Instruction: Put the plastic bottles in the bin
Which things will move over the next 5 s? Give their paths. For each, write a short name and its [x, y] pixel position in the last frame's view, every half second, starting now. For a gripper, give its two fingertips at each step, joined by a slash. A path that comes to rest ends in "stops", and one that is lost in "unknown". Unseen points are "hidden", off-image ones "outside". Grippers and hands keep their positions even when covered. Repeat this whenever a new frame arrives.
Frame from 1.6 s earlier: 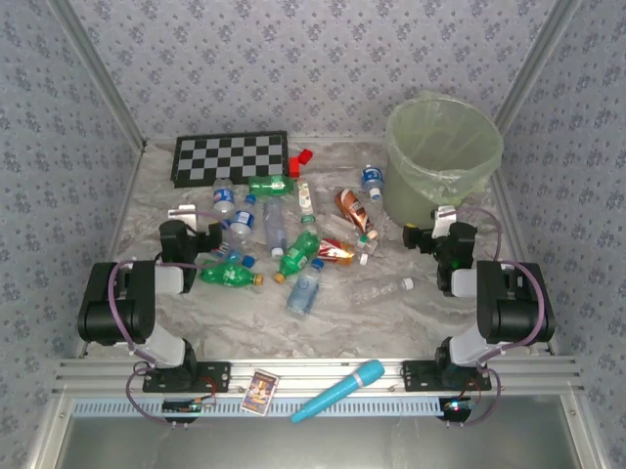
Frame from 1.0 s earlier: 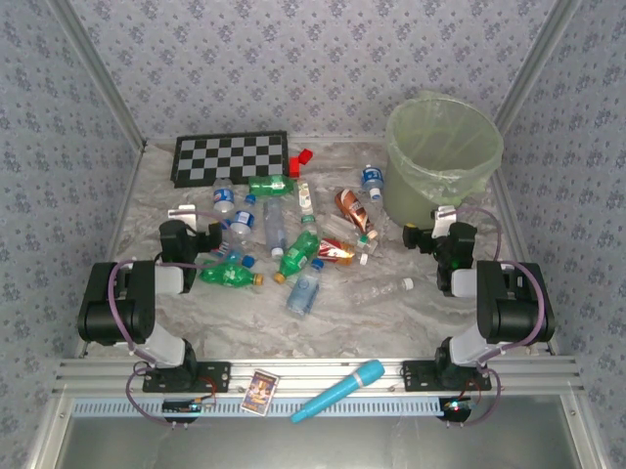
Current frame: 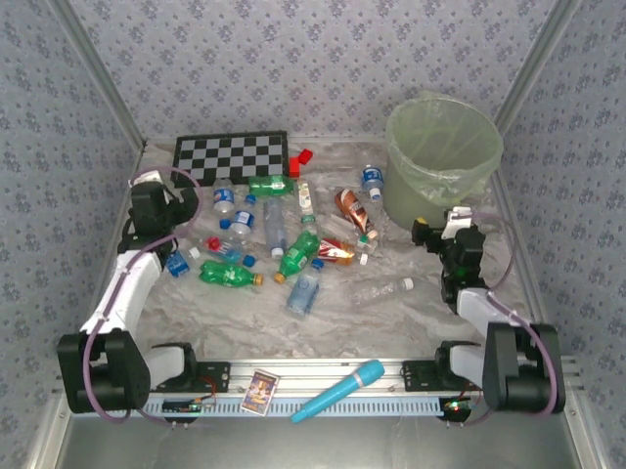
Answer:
clear unlabeled bottle with white cap: [379, 290] [379, 290] [379, 290] [379, 290] [379, 290] [378, 291] [375, 293] [388, 264] [413, 212] [438, 168] [442, 129]
robot's left gripper: [150, 208]/[185, 195] [171, 221]/[200, 202] [222, 222]/[253, 212] [243, 238]/[275, 230] [249, 234]/[280, 229] [249, 233]/[282, 233] [247, 234]/[280, 234] [247, 233]/[280, 232] [248, 214]/[280, 212] [246, 193]/[279, 191] [239, 190]/[273, 188]
robot's right gripper: [422, 219]/[457, 222] [452, 225]/[481, 246] [425, 241]/[457, 260] [395, 266]/[429, 285] [385, 272]/[410, 294] [372, 276]/[393, 297] [373, 282]/[388, 297] [378, 250]/[395, 263] [405, 187]/[426, 199] [455, 136]/[470, 152] [446, 109]/[458, 126]

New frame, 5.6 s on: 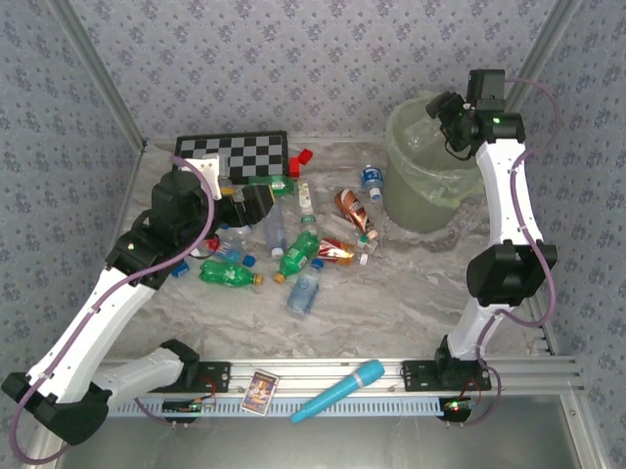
light blue bottle with blue cap: [305, 289] [305, 289] [305, 289] [305, 289] [305, 289] [308, 289] [314, 290] [318, 291] [321, 286] [332, 269] [370, 211]
robot's left gripper: [232, 192]/[267, 190] [232, 193]/[266, 190] [225, 200]/[261, 196] [217, 234]/[253, 230] [211, 249]/[247, 246] [204, 259]/[240, 256] [205, 263]/[240, 259] [208, 264]/[243, 261] [209, 264]/[243, 261] [224, 250]/[257, 246] [251, 224]/[283, 221]
robot's right gripper: [435, 111]/[450, 132] [434, 105]/[455, 136] [398, 113]/[432, 133] [346, 181]/[385, 186] [307, 254]/[345, 251] [295, 287]/[330, 285] [309, 298]/[337, 299] [306, 294]/[332, 296] [308, 290]/[328, 291] [317, 272]/[336, 274] [363, 216]/[380, 223]

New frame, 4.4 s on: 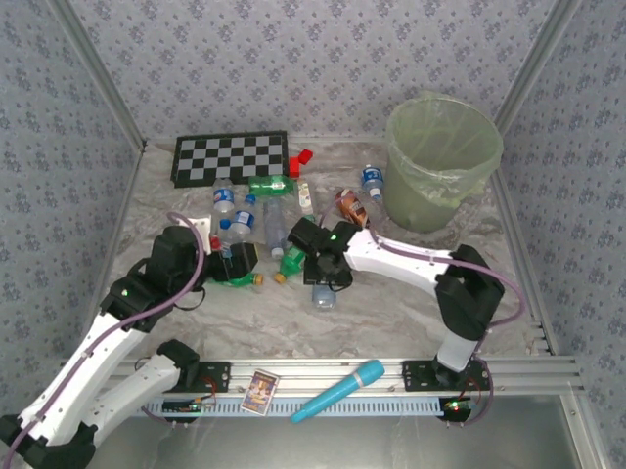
light blue bottle with blue cap: [325, 280] [362, 222] [401, 168] [442, 137] [459, 140] hidden hidden hidden hidden hidden hidden
robot's left gripper: [219, 253]/[252, 250] [247, 230]/[279, 226] [261, 211]/[291, 209] [254, 208]/[286, 206] [247, 210]/[279, 207] [247, 212]/[279, 210] [245, 226]/[278, 223] [243, 231]/[275, 228] [235, 234]/[267, 232] stops
robot's right gripper: [315, 278]/[333, 280] [353, 228]/[371, 235] [390, 153]/[405, 164] [433, 128]/[445, 143] [450, 129]/[464, 147] [444, 122]/[469, 151] [411, 130]/[449, 146] [346, 181]/[385, 171] [326, 233]/[351, 211] [322, 255]/[341, 235] [321, 264]/[340, 245]

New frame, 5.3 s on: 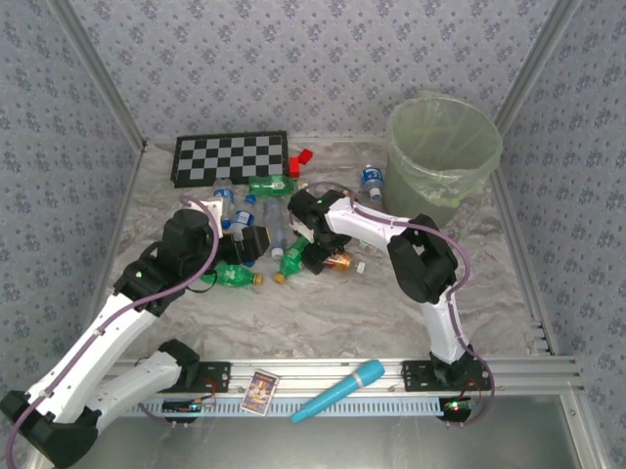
bottle with red and gold label: [336, 260] [337, 260] [349, 231] [392, 194] [458, 161] [478, 138] [450, 153] [421, 191] [413, 205] hidden hidden
robot's left gripper: [231, 235]/[263, 232] [231, 236]/[263, 233] [246, 229]/[279, 226] [266, 210]/[297, 209] [285, 195]/[316, 198] [285, 196]/[316, 200] [274, 195]/[306, 199] [273, 199]/[306, 203] [267, 220]/[300, 224] [264, 247]/[297, 250] [270, 268]/[296, 272]
robot's right gripper: [319, 267]/[338, 248] [321, 266]/[335, 252] [326, 230]/[344, 218] [371, 177]/[395, 173] [454, 138]/[479, 148] [482, 111]/[496, 130] [476, 108]/[497, 139] [456, 112]/[485, 137] [400, 129]/[437, 143] [364, 167]/[402, 171] [361, 186]/[399, 189]

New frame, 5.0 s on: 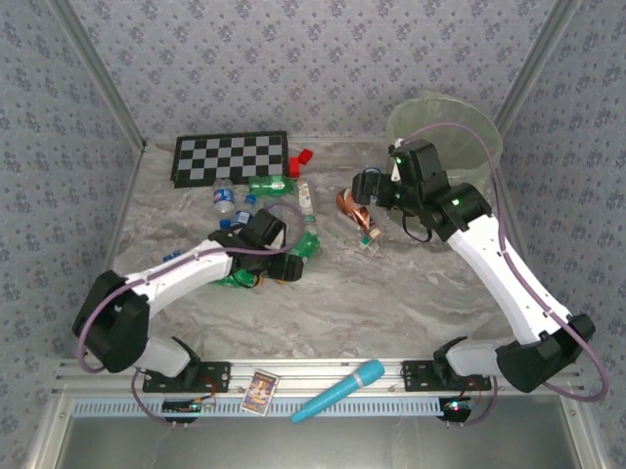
green bottle with yellow cap: [298, 255] [299, 255] [307, 254] [315, 253] [344, 200] [376, 138] [405, 101] [420, 96] [425, 99] [426, 118] [428, 143]
robot's left gripper: [270, 267]/[296, 271] [273, 278]/[295, 282] [285, 276]/[300, 281] [298, 274]/[308, 278] [316, 244]/[326, 247] [350, 176]/[362, 179] [397, 133]/[408, 136] [415, 122]/[426, 124] [419, 130]/[429, 132] [414, 128]/[432, 133] [407, 126]/[440, 135]
robot's right gripper: [361, 185]/[399, 189] [367, 182]/[402, 188] [365, 181]/[401, 188] [371, 181]/[405, 188] [380, 171]/[409, 181] [407, 155]/[439, 166] [440, 153]/[475, 167] [446, 158]/[483, 172] stops

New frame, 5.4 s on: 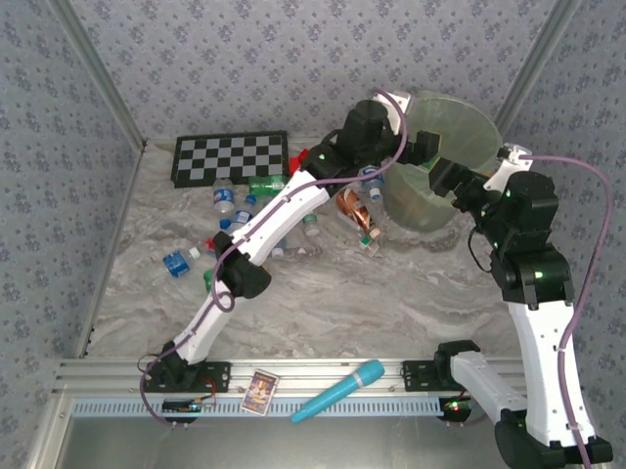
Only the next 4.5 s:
clear square bottle with green neck: [347, 233] [347, 233] [347, 233] [347, 233] [347, 233] [345, 234] [341, 234] [341, 220] [377, 149] [429, 109]
robot's left gripper: [398, 125]/[432, 135] [331, 119]/[371, 125] [239, 185]/[278, 181] [217, 223]/[253, 213] [217, 226]/[253, 214] [214, 229]/[250, 216] [216, 227]/[252, 215] [215, 229]/[250, 217] [216, 230]/[251, 219] [228, 225]/[264, 217]
robot's right gripper: [443, 161]/[479, 176] [423, 157]/[458, 169] [367, 186]/[404, 184] [344, 234]/[372, 225] [346, 249]/[372, 240] [343, 254]/[367, 246] [341, 259]/[358, 252] [338, 251]/[350, 245] [361, 177]/[374, 175] [411, 126]/[421, 134]

